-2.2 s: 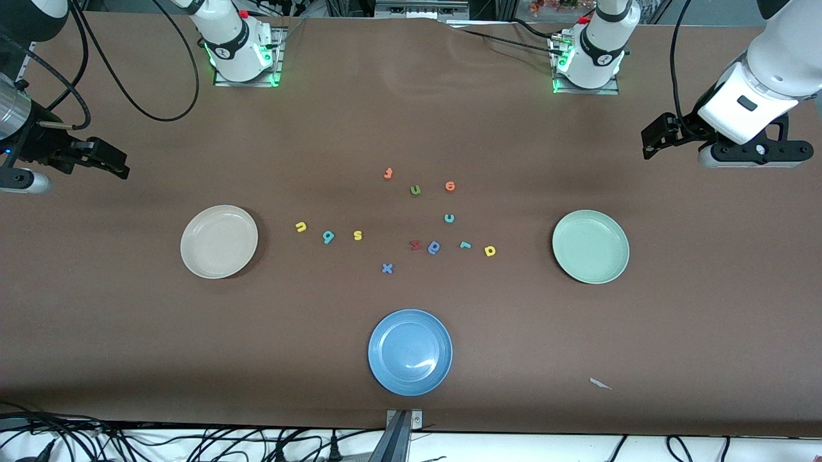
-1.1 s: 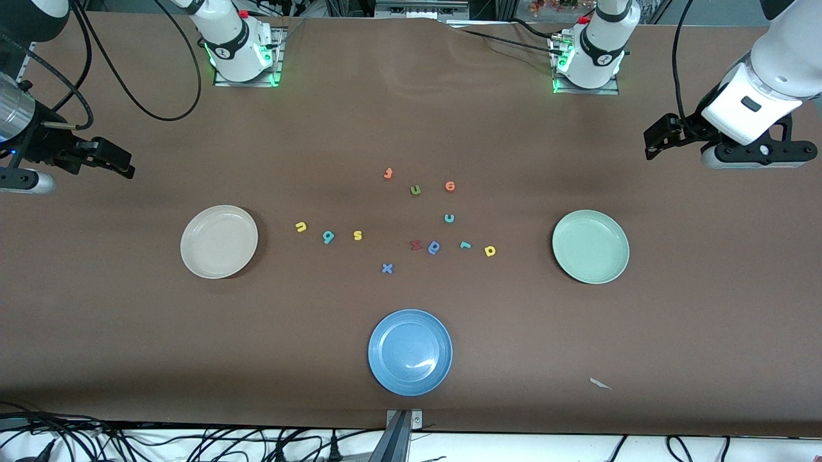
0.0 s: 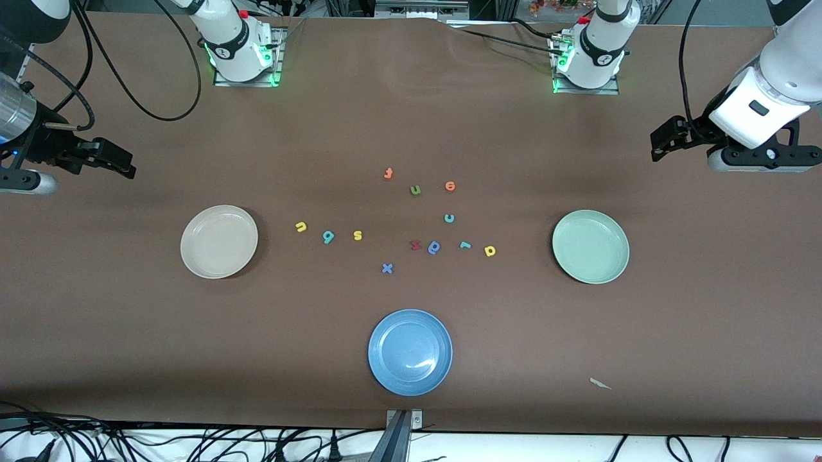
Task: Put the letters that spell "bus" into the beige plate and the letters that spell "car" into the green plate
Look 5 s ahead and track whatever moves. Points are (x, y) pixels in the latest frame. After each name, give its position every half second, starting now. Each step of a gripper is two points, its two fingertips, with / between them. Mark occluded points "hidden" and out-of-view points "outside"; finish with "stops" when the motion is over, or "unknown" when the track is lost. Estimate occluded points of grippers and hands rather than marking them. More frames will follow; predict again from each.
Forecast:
robot's right gripper: (83, 170)/(132, 174) (83, 170)/(132, 174) (83, 170)/(132, 174) (83, 170)/(132, 174) (83, 170)/(132, 174) (84, 170)/(133, 174) (84, 171)/(133, 175) (84, 171)/(133, 175) (89, 171)/(137, 175) (134, 182)/(179, 188) (215, 212)/(253, 224)

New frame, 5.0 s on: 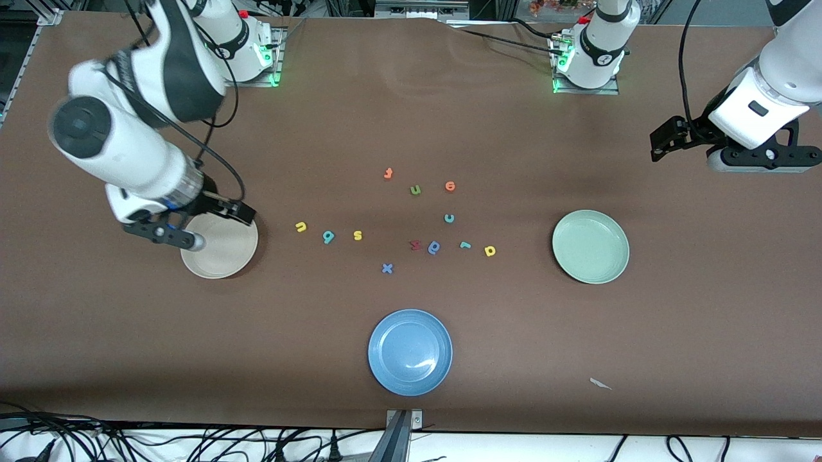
teal letter b: (327, 236) (327, 236) (327, 236) (327, 236) (327, 236) (327, 236) (327, 236) (327, 236) (326, 237) (278, 241) hidden
robot's left gripper: (654, 156)/(704, 156) (606, 171)/(652, 176) (523, 221)/(560, 237) (492, 239)/(518, 261) (486, 241)/(502, 259) (481, 240)/(493, 254) (484, 245)/(491, 253) (500, 247)/(508, 255) (574, 246)/(583, 253) (587, 244)/(597, 251) (570, 240)/(596, 261)
robot's right gripper: (208, 210)/(248, 221) (280, 223)/(314, 238) (304, 232)/(334, 247) (315, 229)/(343, 244) (315, 228)/(342, 242) (318, 229)/(339, 240) (322, 233)/(335, 239) (325, 234)/(334, 239) (324, 233)/(332, 238) (274, 235)/(284, 239) (217, 231)/(228, 232)

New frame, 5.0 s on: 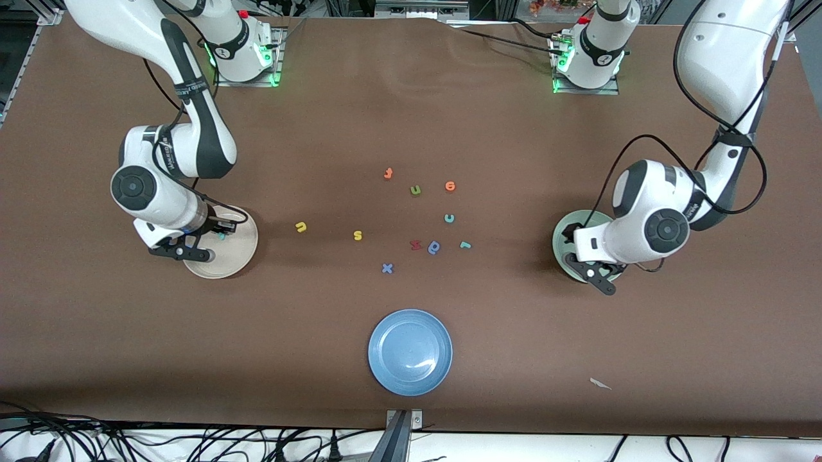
teal letter r: (465, 244) hidden hidden hidden hidden hidden hidden hidden hidden hidden (578, 259)
robot's left gripper: (567, 240)/(594, 261) (509, 230)/(541, 245) (466, 239)/(498, 250) (451, 234)/(478, 243) (461, 242)/(481, 248) (464, 246)/(474, 249) (476, 253)/(485, 256) (544, 254)/(554, 258) (579, 245)/(591, 251) (544, 235)/(574, 250) (471, 219)/(504, 230)
robot's right gripper: (216, 230)/(226, 232) (203, 225)/(222, 227) (202, 218)/(235, 227) (259, 218)/(288, 235) (279, 226)/(303, 245) (288, 226)/(310, 246) (290, 225)/(309, 249) (298, 220)/(315, 244) (298, 218)/(315, 243) stops

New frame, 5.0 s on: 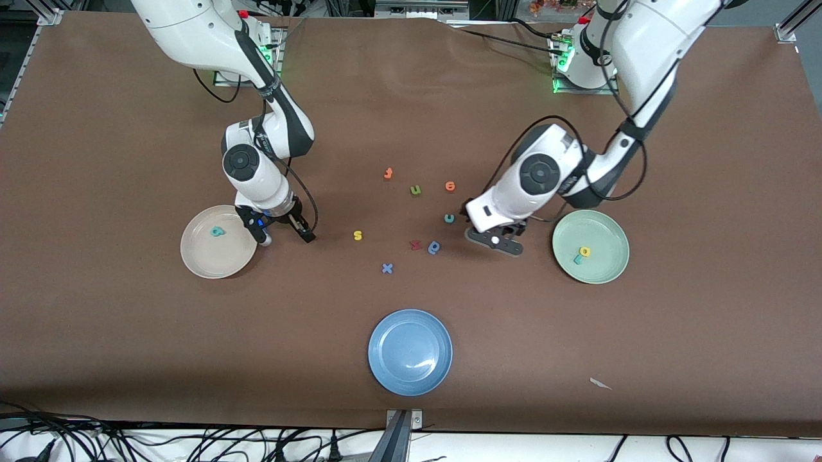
teal letter c: (448, 218) hidden hidden hidden hidden hidden hidden hidden hidden hidden (583, 255)
robot's left gripper: (468, 218)/(500, 230) (446, 213)/(476, 223) (440, 212)/(463, 220) (437, 209)/(458, 216) (444, 213)/(453, 216) (446, 218)/(454, 220) (490, 234)/(499, 237) (560, 243)/(570, 247) (576, 240)/(597, 250) (570, 235)/(603, 250) (618, 198)/(664, 212)
robot's right gripper: (296, 217)/(311, 238) (297, 219)/(309, 235) (296, 220)/(307, 234) (295, 222)/(305, 233) (297, 224)/(303, 232) (297, 226)/(302, 232) (281, 226)/(287, 232) (231, 221)/(239, 226) (209, 222)/(225, 228) (229, 221)/(259, 235) (291, 224)/(322, 235)

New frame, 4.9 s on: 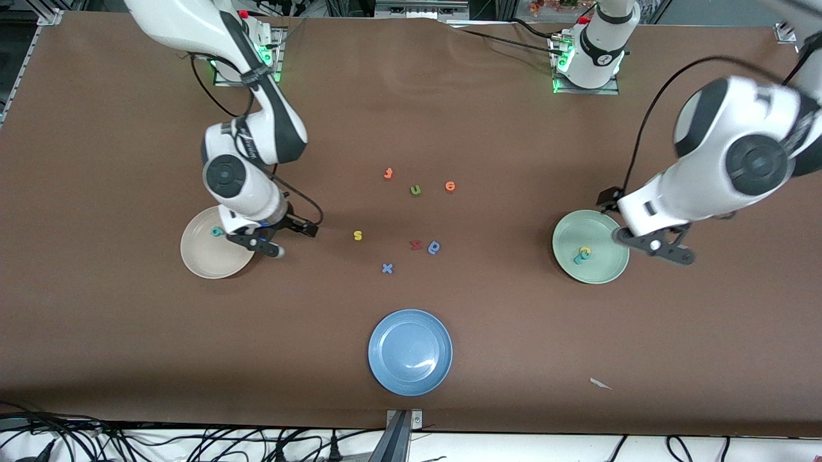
yellow letter s: (357, 235) hidden (357, 235) (357, 235) (357, 235) hidden hidden hidden hidden hidden (227, 231)
robot's left gripper: (604, 209)/(646, 224) (649, 176)/(701, 187) (650, 159)/(701, 169) (658, 154)/(709, 163) (656, 154)/(707, 163) (658, 154)/(709, 163) stops
robot's right gripper: (278, 222)/(309, 233) (322, 228)/(354, 237) (339, 228)/(371, 232) (340, 232)/(365, 235) (343, 234)/(363, 236) (350, 235)/(360, 236) (350, 236)/(358, 238) (287, 247)/(296, 248) (226, 235)/(234, 235) (215, 229)/(229, 230) (192, 222)/(227, 225)

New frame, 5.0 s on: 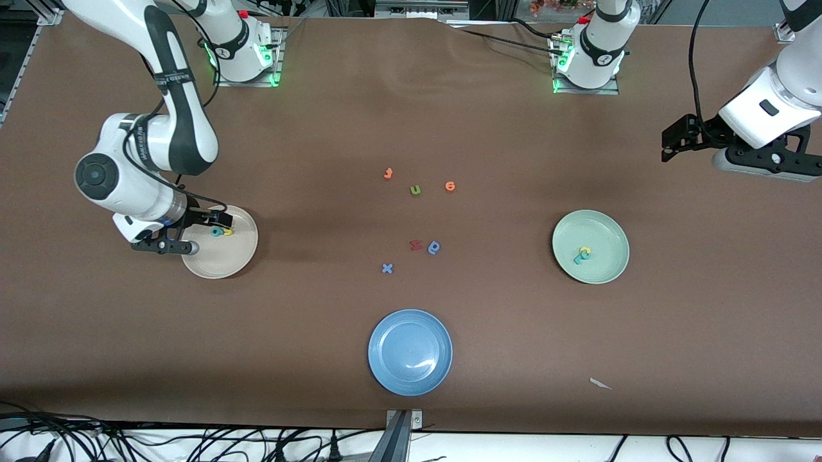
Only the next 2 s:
robot's right gripper: (193, 223)/(227, 226) (187, 218)/(223, 222) (164, 209)/(204, 212) (122, 162)/(167, 166) (92, 155)/(140, 160)

